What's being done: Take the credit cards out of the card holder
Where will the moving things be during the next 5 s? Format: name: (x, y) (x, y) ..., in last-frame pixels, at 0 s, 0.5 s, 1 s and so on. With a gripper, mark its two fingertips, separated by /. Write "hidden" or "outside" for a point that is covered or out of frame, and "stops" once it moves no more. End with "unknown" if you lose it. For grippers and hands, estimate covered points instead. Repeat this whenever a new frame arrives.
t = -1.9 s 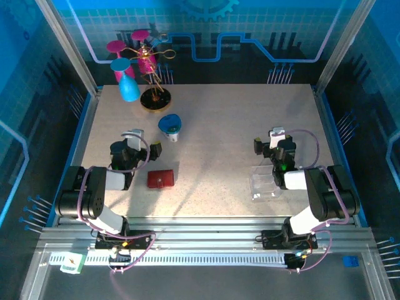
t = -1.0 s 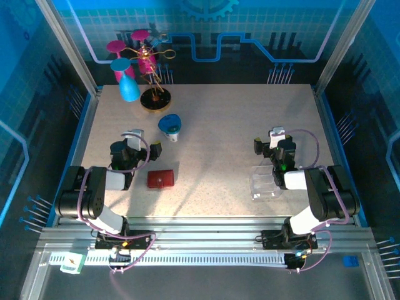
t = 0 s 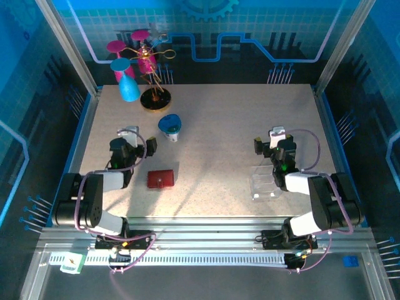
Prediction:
clear plastic card stand: (265, 182) (265, 182) (265, 182) (265, 182) (265, 182) (265, 182) (251, 176) (228, 165) (221, 159) stops
robot's left gripper: (132, 137)/(153, 138) (130, 120)/(151, 117) (133, 114)/(153, 110) (132, 125)/(153, 123) (127, 121)/(150, 119) (127, 121)/(149, 119) (125, 124)/(147, 122) (125, 134)/(147, 130) (127, 136)/(148, 131) stops
robot's right gripper: (260, 138)/(282, 136) (258, 130)/(279, 127) (245, 154)/(261, 153) (246, 168)/(254, 167) (249, 172)/(253, 172) (250, 173)/(252, 173) (237, 167)/(237, 167) (214, 155)/(214, 155) (207, 149)/(207, 149) stops

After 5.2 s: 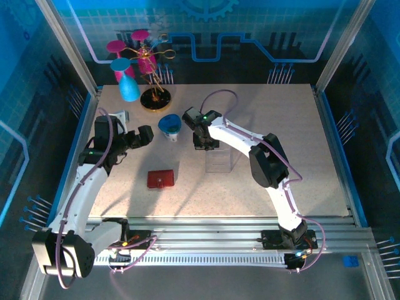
red card holder: (161, 179) (161, 179) (161, 179) (161, 179) (161, 179) (161, 179) (161, 179) (161, 182) (162, 186) (162, 189) (162, 189)
clear plastic card stand: (219, 157) (219, 157) (219, 157) (219, 157) (218, 155) (217, 152) (214, 148) (212, 146) stops
robot's left gripper: (128, 136)/(149, 131) (135, 144)/(154, 138) (147, 167)/(163, 159) (153, 166)/(166, 159) (157, 164)/(170, 158) (160, 166)/(173, 160) (163, 169)/(176, 163) (164, 172)/(177, 165) (164, 177)/(177, 170) stops
robot's right gripper: (205, 147)/(208, 147) (202, 143)/(207, 143) (206, 162)/(217, 161) (208, 180)/(219, 179) (210, 168)/(220, 169) (204, 165)/(213, 167) (199, 161)/(207, 163) (196, 158)/(203, 160) (209, 140)/(218, 140) (215, 132)/(226, 130) (221, 132)/(231, 131)

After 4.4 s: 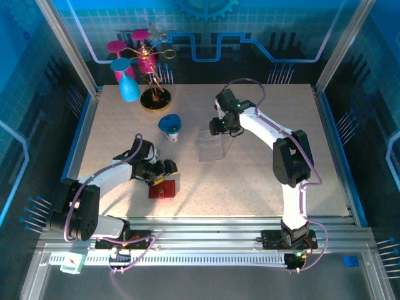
robot's right gripper: (214, 132)/(225, 130) (220, 132)/(231, 131) (225, 133)/(236, 132) (225, 128)/(236, 127) (220, 147)/(232, 146) (226, 149)/(238, 147) (226, 149)/(239, 148) (223, 148)/(235, 147) (224, 149)/(236, 148) (228, 149)/(240, 147) (217, 148)/(228, 147)

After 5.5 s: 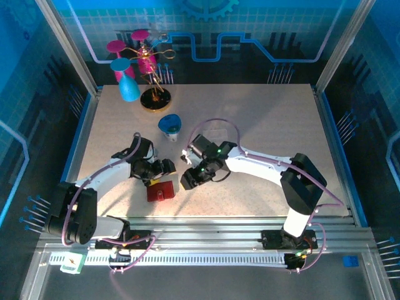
red card holder: (160, 191) (160, 192) (158, 189) (159, 187) (164, 189) (171, 188) (173, 187) (179, 186) (179, 186) (180, 187) (189, 186)
robot's left gripper: (159, 180)/(174, 172) (151, 182)/(161, 174) (147, 180)/(157, 172) (148, 180)/(157, 171) (153, 189)/(163, 179) (161, 189)/(168, 182) (165, 189)/(172, 183) (163, 179)/(171, 173) (150, 175)/(158, 167) (151, 176)/(159, 169) (158, 173)/(166, 166)
robot's right gripper: (185, 187)/(193, 183) (174, 210)/(178, 206) (169, 204)/(172, 202) (165, 186)/(170, 184) (175, 184)/(183, 183) (184, 185)/(192, 184) (196, 181)/(205, 181) (196, 184)/(205, 183) (178, 185)/(190, 182) (179, 186)/(188, 183) (193, 183)/(200, 182)

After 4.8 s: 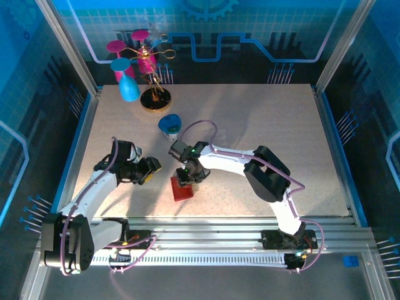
red card holder: (182, 188) (199, 183) (216, 179) (216, 179) (216, 179) (216, 179) (216, 179) (216, 179) (215, 178) (210, 177) (202, 176)
robot's left gripper: (152, 175)/(160, 168) (177, 168)/(185, 162) (197, 173)/(204, 167) (205, 172)/(210, 168) (210, 172)/(210, 171) (209, 176)/(209, 176) (210, 176)/(210, 176) (209, 176)/(209, 176) (207, 176)/(209, 175) (187, 152)/(189, 149) (178, 151)/(181, 148)
robot's right gripper: (184, 185)/(191, 183) (212, 178)/(219, 178) (217, 176)/(226, 176) (217, 171)/(225, 171) (217, 174)/(224, 173) (215, 177)/(222, 176) (218, 179)/(223, 178) (221, 177)/(221, 177) (224, 170)/(224, 170) (216, 168)/(216, 168) (196, 163)/(196, 163)

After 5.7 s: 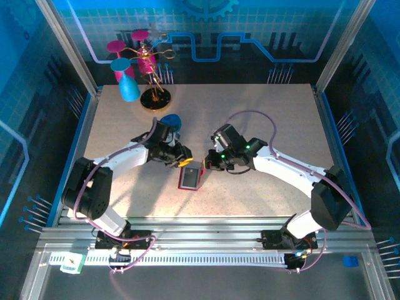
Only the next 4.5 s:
red card holder: (192, 176) (196, 177) (199, 178) (199, 179) (199, 179) (199, 179) (199, 179) (200, 180) (203, 180) (208, 180)
robot's left gripper: (189, 161)/(192, 159) (206, 170)/(209, 168) (208, 175)/(211, 173) (209, 174)/(212, 173) (207, 171)/(210, 168) (192, 168)/(197, 165) (183, 174)/(190, 170) (180, 176)/(189, 173) (182, 179)/(189, 177) (188, 180)/(193, 178)
robot's right gripper: (207, 166)/(207, 166) (223, 171)/(223, 171) (226, 173)/(228, 174) (217, 168)/(220, 169) (213, 173)/(215, 174) (212, 178)/(214, 179) (208, 178)/(211, 179) (208, 179)/(211, 180) (211, 181)/(214, 182) (212, 181)/(214, 181)

